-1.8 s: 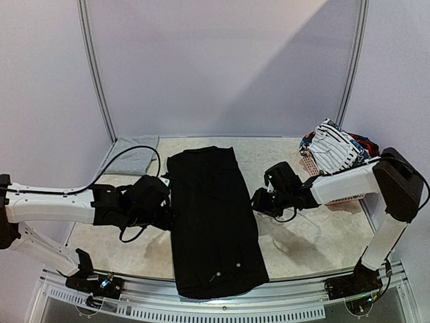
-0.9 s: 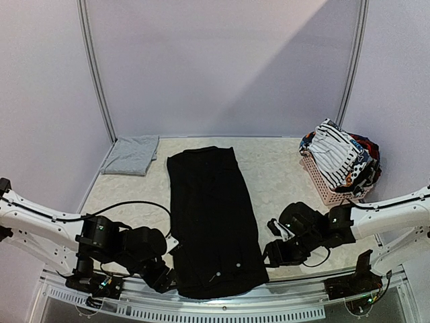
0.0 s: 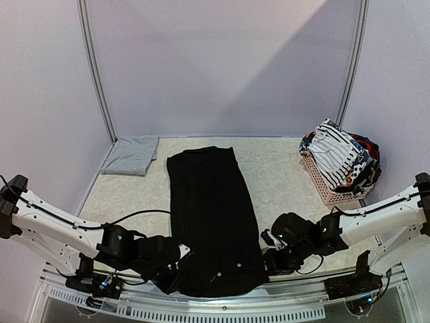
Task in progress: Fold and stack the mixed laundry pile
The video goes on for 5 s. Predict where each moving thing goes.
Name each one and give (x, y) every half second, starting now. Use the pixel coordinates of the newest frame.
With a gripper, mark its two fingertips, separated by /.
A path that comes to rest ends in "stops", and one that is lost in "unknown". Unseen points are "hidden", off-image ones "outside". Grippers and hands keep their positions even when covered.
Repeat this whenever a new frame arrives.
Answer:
black buttoned garment: (214, 225) (214, 225) (212, 220) (211, 209) (210, 197) (209, 190) (210, 187) stops
robot's left gripper: (184, 287)/(186, 289) (185, 283)/(185, 283) (182, 270)/(182, 270) (178, 250)/(178, 250) (174, 223)/(174, 223) (169, 195)/(169, 195) (167, 186)/(168, 186) (167, 184)/(170, 184) (154, 165)/(176, 167) (180, 172)/(190, 176) (200, 182)/(209, 186)
robot's right gripper: (257, 275)/(266, 275) (262, 278)/(262, 278) (259, 263)/(259, 263) (260, 239)/(260, 239) (255, 210)/(255, 210) (247, 180)/(247, 180) (240, 172)/(240, 172) (238, 171)/(238, 171) (239, 158)/(251, 160) (223, 181)/(229, 182) (226, 199)/(230, 199)

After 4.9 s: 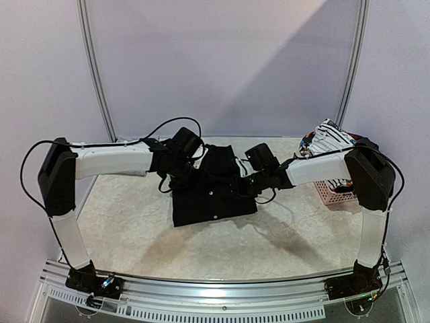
black buttoned garment: (210, 185) (213, 188) (215, 190) (216, 190) (216, 192) (217, 199) (218, 206) (219, 212) (219, 215) stops
robot's left gripper: (198, 181)/(207, 185) (199, 175)/(211, 181) (190, 162)/(208, 174) (210, 188)/(223, 208) (218, 209)/(225, 230) (220, 221)/(220, 222) (219, 242)/(219, 243) (218, 250)/(219, 250) (217, 252)/(217, 253) (216, 256)/(216, 257) (219, 257)/(219, 258)
robot's right gripper: (223, 194)/(226, 195) (231, 204)/(235, 204) (238, 202)/(244, 203) (259, 192)/(267, 192) (276, 186)/(287, 188) (275, 187)/(289, 189) (259, 197)/(270, 198) (235, 212)/(240, 213) (238, 196)/(243, 196) (229, 190)/(232, 190) (207, 210)/(207, 210)

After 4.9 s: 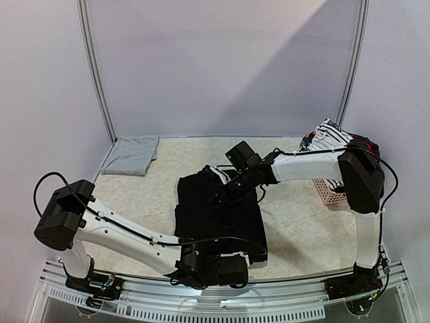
black buttoned garment: (220, 217) (225, 219) (228, 221) (229, 223) (230, 226) (231, 224) (232, 222) (234, 220) stops
robot's left gripper: (219, 257)/(219, 258) (220, 253)/(220, 254) (221, 243)/(221, 244) (222, 238)/(222, 239) (229, 217)/(229, 218) (231, 202)/(231, 203) (238, 197)/(238, 198) (239, 191)/(239, 192) (242, 190)/(242, 192) (236, 170)/(243, 190) (220, 171)/(232, 184)
robot's right gripper: (208, 208)/(208, 208) (212, 221)/(212, 221) (218, 220)/(219, 220) (224, 220)/(224, 220) (223, 240)/(224, 240) (234, 230)/(235, 229) (267, 197)/(280, 196) (298, 188)/(317, 190) (302, 195)/(321, 197) (289, 198)/(306, 200) (260, 207)/(269, 207)

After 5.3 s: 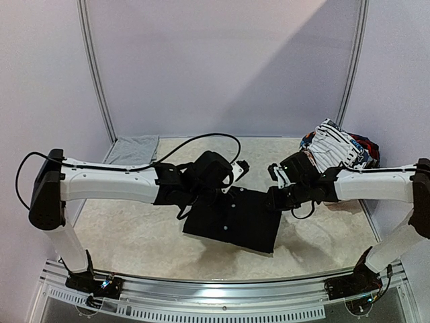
black buttoned garment: (234, 218) (234, 218) (234, 218) (233, 219) (234, 219) (237, 219) (240, 219) (242, 220) (242, 220) (243, 219) (247, 217)
robot's left gripper: (226, 190)/(234, 198) (227, 210)/(234, 217) (224, 223)/(230, 229) (219, 210)/(229, 219) (199, 214)/(207, 221) (185, 223)/(194, 230) (176, 208)/(194, 218) (176, 210)/(194, 212) (187, 218)/(203, 216) (200, 218)/(211, 215) (213, 215)/(214, 215)
robot's right gripper: (262, 204)/(266, 204) (268, 209)/(270, 209) (264, 207)/(266, 207) (249, 193)/(253, 193) (244, 227)/(248, 227) (251, 236)/(254, 236) (264, 231)/(269, 230) (262, 220)/(276, 218) (263, 217)/(286, 214) (269, 215)/(294, 213) (274, 215)/(298, 213)

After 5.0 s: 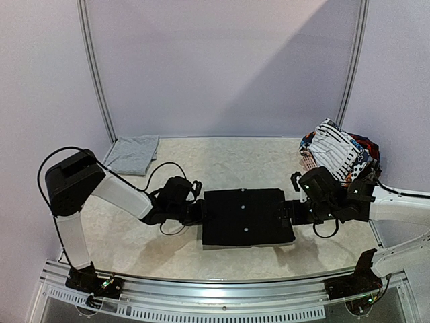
black buttoned garment: (247, 217) (241, 209) (215, 191) (186, 170) (162, 155) (148, 149) (142, 142) (139, 145) (134, 146) (132, 147) (131, 151)
robot's left gripper: (213, 215)/(214, 215) (214, 195)/(214, 195) (191, 172)/(192, 172) (171, 147)/(171, 147) (148, 133)/(149, 134) (135, 128)/(135, 128) (133, 119)/(133, 119) (127, 122)/(127, 122) (117, 121)/(118, 121) (114, 129)/(114, 130) (98, 121)/(114, 131)
robot's right gripper: (274, 215)/(298, 213) (280, 217)/(303, 216) (282, 215)/(305, 215) (283, 214)/(306, 213) (286, 215)/(308, 214) (285, 217)/(307, 215) (283, 219)/(305, 218) (283, 221)/(305, 219) (280, 226)/(302, 224) stops

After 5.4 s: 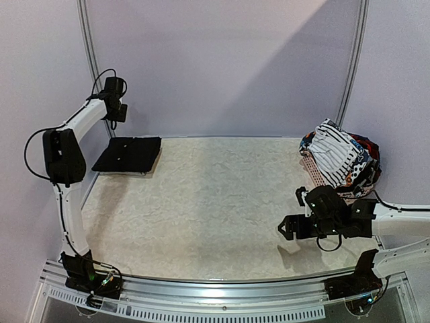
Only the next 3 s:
robot's left gripper: (107, 115)/(119, 117) (126, 140)/(137, 139) (132, 153)/(143, 151) (125, 133)/(139, 131) (115, 119)/(140, 117) (112, 153)/(139, 154) (113, 188)/(138, 190)
robot's right gripper: (279, 228)/(301, 226) (278, 227)/(299, 226) (277, 227)/(298, 226) (276, 222)/(298, 219) (273, 205)/(296, 201) (276, 190)/(298, 187) (294, 180)/(315, 180)

